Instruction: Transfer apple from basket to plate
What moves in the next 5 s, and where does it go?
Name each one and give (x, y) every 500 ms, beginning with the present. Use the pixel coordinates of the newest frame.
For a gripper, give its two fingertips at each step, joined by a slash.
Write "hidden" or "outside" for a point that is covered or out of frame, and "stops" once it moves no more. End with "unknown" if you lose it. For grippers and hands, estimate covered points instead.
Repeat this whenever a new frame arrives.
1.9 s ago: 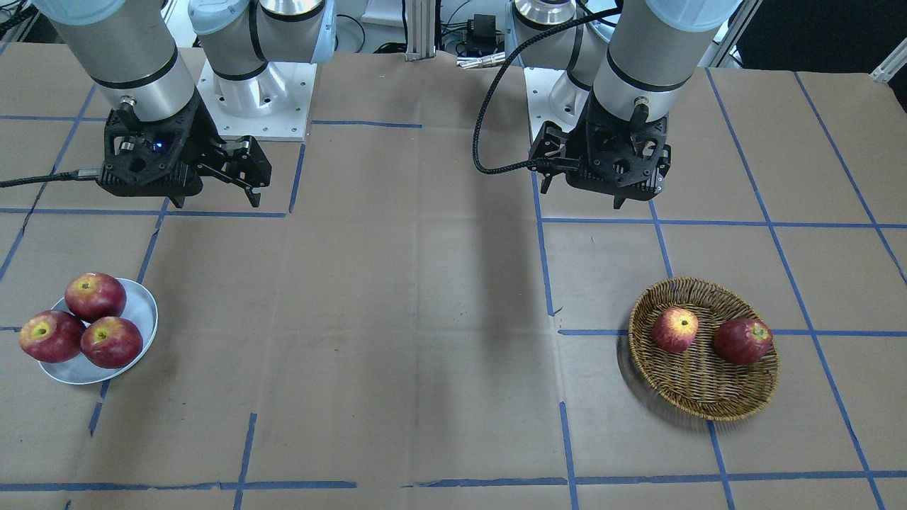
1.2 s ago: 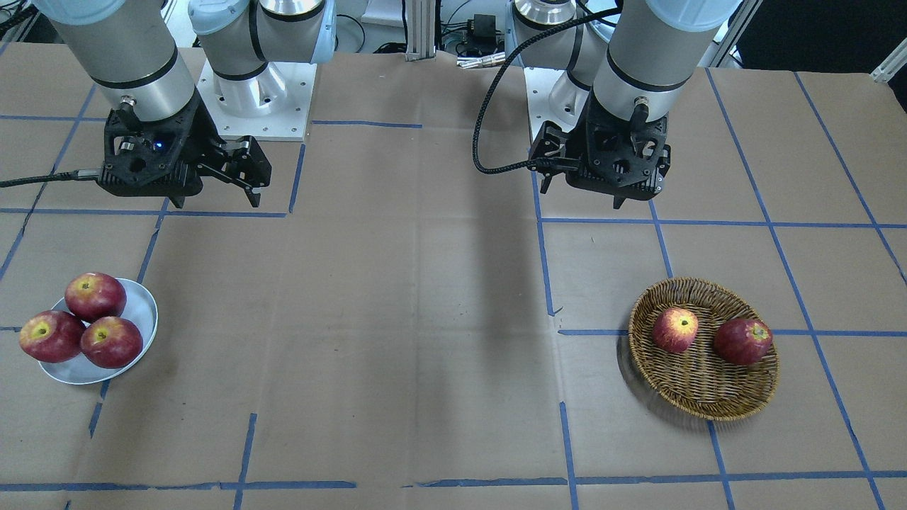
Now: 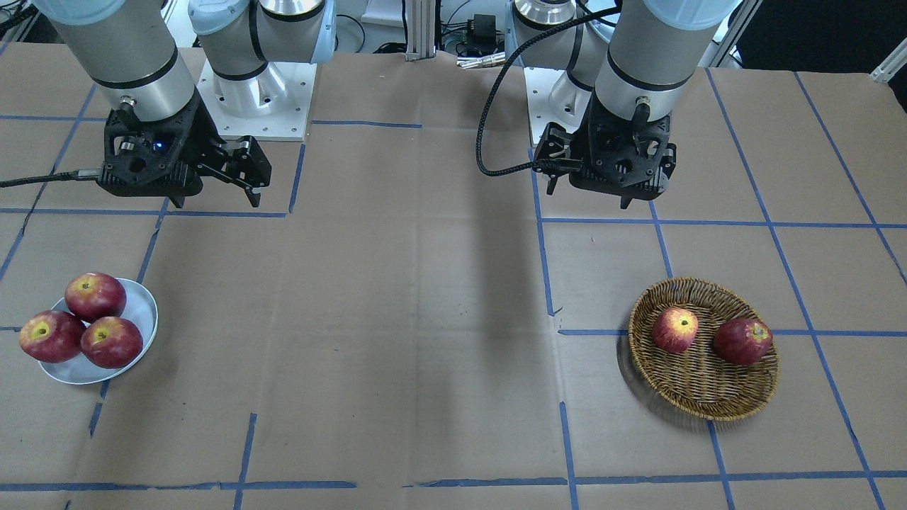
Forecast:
red-yellow apple: (676, 329) (676, 329) (676, 329) (676, 329) (676, 329) (676, 329) (681, 329) (674, 328) (596, 315) (517, 301) (472, 306)
robot's left gripper: (619, 203)/(553, 190) (629, 213)/(563, 203) (646, 274)/(586, 261) (680, 317)/(625, 303) (700, 327)/(649, 313) (693, 334)/(645, 320) (687, 336)/(659, 328) (698, 330)/(667, 322) (633, 306)/(599, 301) (534, 290)/(503, 286) (459, 308)/(428, 303)

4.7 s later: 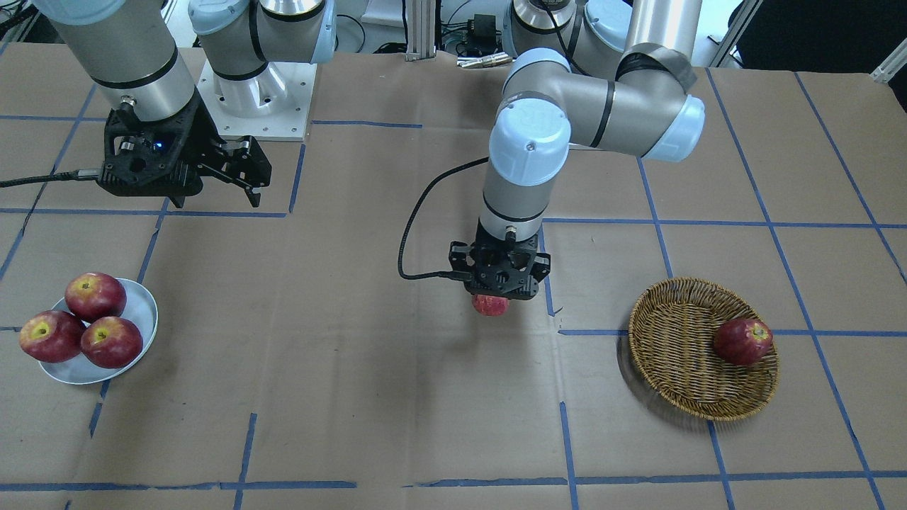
red-yellow apple: (490, 296) (463, 312) (435, 327) (422, 334) stops
robot's left gripper: (506, 294)/(475, 290) (445, 314)/(415, 309) (434, 324)/(405, 319) (435, 328)/(405, 322) (450, 329)/(399, 321) (493, 302)/(434, 291) (597, 218)/(529, 205) (650, 169)/(579, 161) stops
robot's right gripper: (255, 201)/(186, 202) (254, 201)/(185, 202) (255, 201)/(185, 202) (255, 201)/(186, 202) (255, 201)/(186, 202) (255, 201)/(186, 202) (257, 203)/(188, 204) (281, 227)/(213, 226) (377, 262)/(313, 259) (437, 303)/(378, 301) (447, 330)/(393, 330)

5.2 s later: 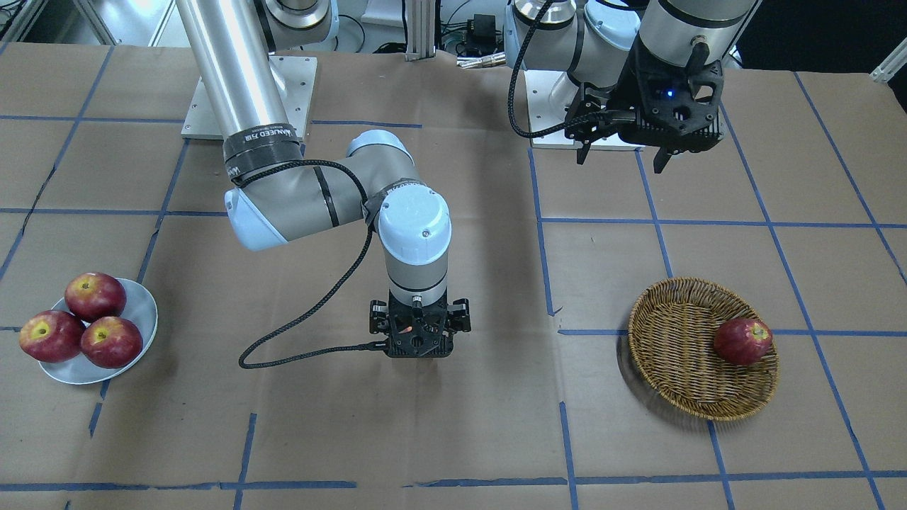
red-yellow apple: hidden hidden hidden hidden (346, 323) (226, 315) (134, 307) (55, 301) (60, 304) (65, 306) (69, 309)
robot's left gripper: (653, 169)/(583, 160) (653, 169)/(583, 161) (658, 169)/(588, 162) (660, 169)/(591, 162) (660, 169)/(591, 162) (661, 169)/(591, 162) (660, 169)/(591, 162) (671, 169)/(604, 164) (676, 165)/(608, 160) stops
robot's right gripper: (447, 335)/(394, 336) (446, 337)/(395, 338) (437, 336)/(402, 337) (435, 336)/(403, 337) (379, 323)/(343, 321) (224, 312)/(183, 312) (101, 299)/(59, 302) (80, 303)/(40, 307) (81, 310)/(43, 315) (87, 310)/(38, 316) (74, 313)/(5, 321)

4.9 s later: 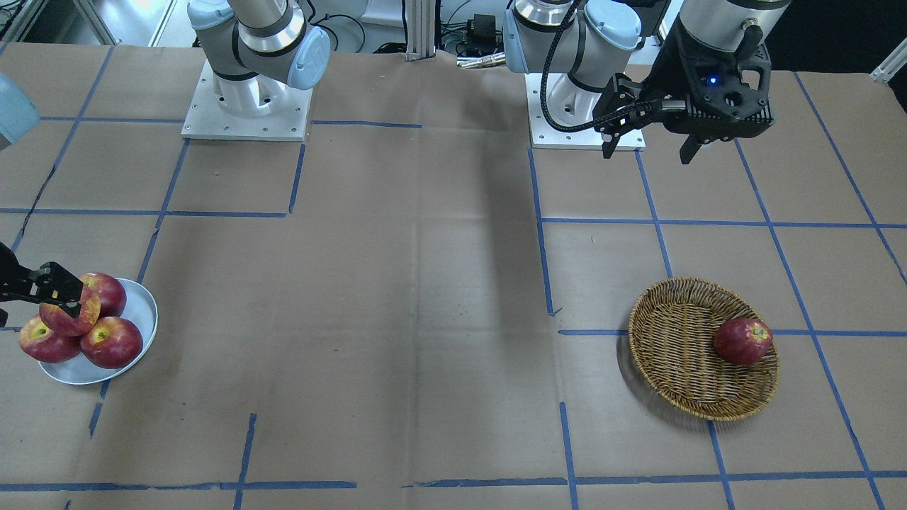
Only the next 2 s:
robot's left gripper: (679, 159)/(608, 154) (668, 156)/(597, 148) (660, 153)/(589, 144) stops
robot's right gripper: (75, 312)/(7, 320) (114, 274)/(41, 286) (214, 213)/(143, 221) (245, 193)/(176, 196) (247, 181)/(178, 183)

